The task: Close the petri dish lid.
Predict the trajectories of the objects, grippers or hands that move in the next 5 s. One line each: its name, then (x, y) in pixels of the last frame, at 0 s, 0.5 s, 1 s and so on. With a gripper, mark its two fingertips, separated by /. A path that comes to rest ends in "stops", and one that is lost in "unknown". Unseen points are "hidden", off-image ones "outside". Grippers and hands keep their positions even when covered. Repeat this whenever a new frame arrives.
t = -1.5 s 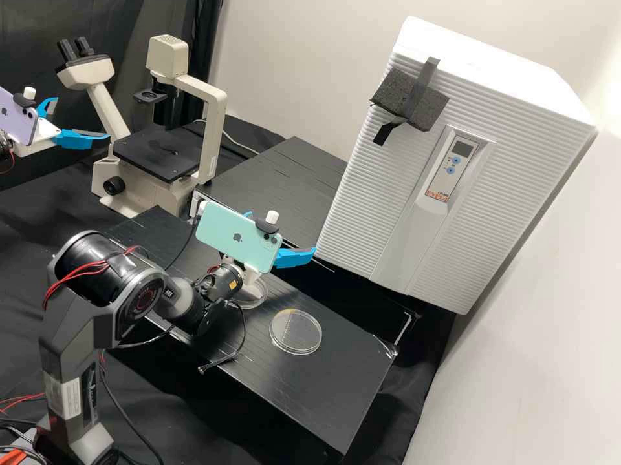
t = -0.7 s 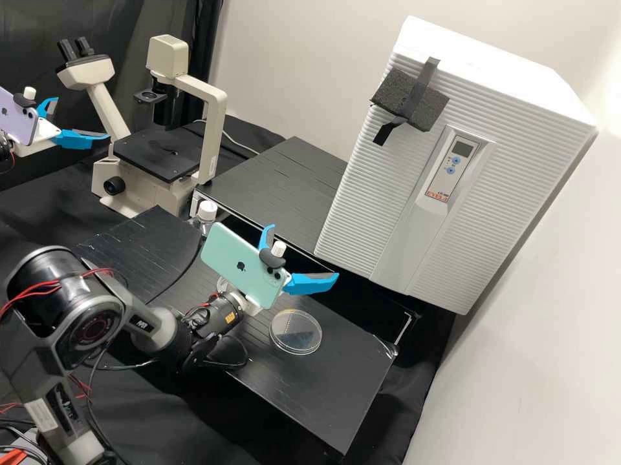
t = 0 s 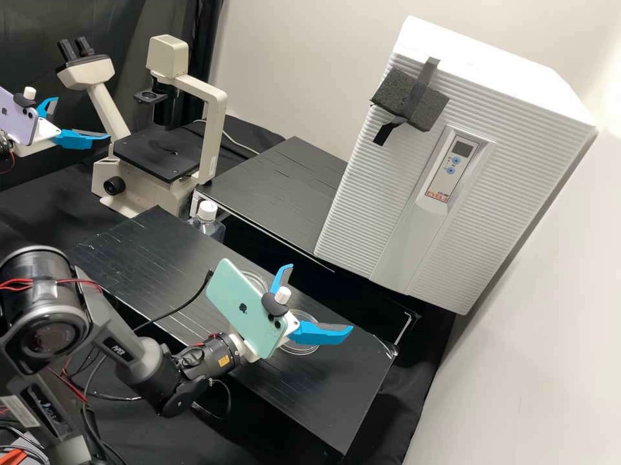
clear petri dish lid: (295, 331) (295, 331) (295, 331) (295, 331) (295, 331) (295, 331) (296, 330) (298, 331) (300, 333) (272, 293) (253, 272)
robot's right gripper: (343, 332)/(286, 272) (332, 348)/(276, 288) (321, 358)/(265, 298) (323, 365)/(268, 305) (324, 366)/(268, 309) (319, 354)/(280, 315) (322, 354)/(283, 315) (322, 354)/(283, 315) (324, 354)/(286, 312) (302, 307)/(258, 268) (282, 282)/(236, 251)

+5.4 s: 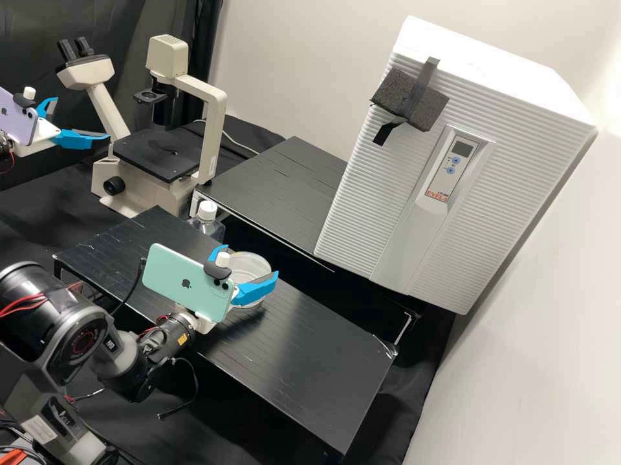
clear petri dish lid: (245, 271) (251, 279) (254, 284) (252, 278) (248, 280) (248, 283) stops
robot's right gripper: (273, 279)/(227, 253) (281, 290)/(235, 263) (279, 295)/(234, 268) (279, 285)/(233, 257) (272, 288)/(225, 262) (279, 294)/(234, 266) (288, 304)/(222, 264) (291, 306)/(225, 265) (289, 297)/(222, 257) (287, 293)/(219, 253) (284, 290)/(214, 252)

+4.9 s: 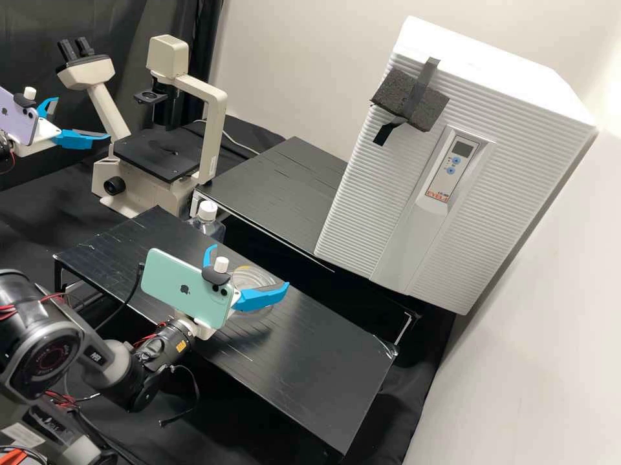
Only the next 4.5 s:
robot's right gripper: (284, 291)/(215, 252) (279, 285)/(207, 254) (275, 287)/(203, 260) (278, 299)/(207, 269) (282, 298)/(211, 267) (283, 294)/(212, 263) (289, 310)/(220, 273) (278, 309)/(209, 273) (270, 300)/(222, 275) (278, 308)/(208, 272)

